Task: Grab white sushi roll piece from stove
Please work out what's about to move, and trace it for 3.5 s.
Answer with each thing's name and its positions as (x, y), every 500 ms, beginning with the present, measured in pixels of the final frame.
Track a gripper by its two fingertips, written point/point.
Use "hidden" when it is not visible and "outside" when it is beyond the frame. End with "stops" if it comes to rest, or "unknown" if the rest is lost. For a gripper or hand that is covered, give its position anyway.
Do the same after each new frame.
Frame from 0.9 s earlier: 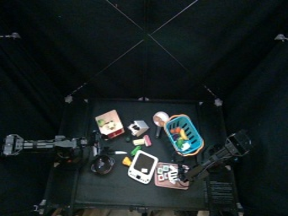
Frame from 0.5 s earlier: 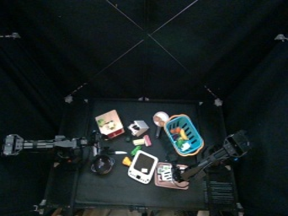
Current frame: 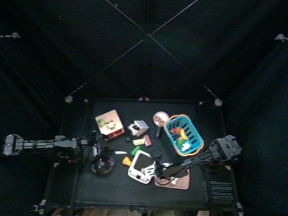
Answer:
white sushi roll piece: (144, 170) hidden hidden hidden hidden hidden hidden (137, 170)
robot's right gripper: (142, 169)/(151, 167) (139, 171)/(149, 167) (138, 171)/(147, 168) (139, 171)/(148, 168) (138, 171)/(147, 168) (138, 171)/(147, 168) (139, 170)/(147, 167) (136, 169)/(145, 165)

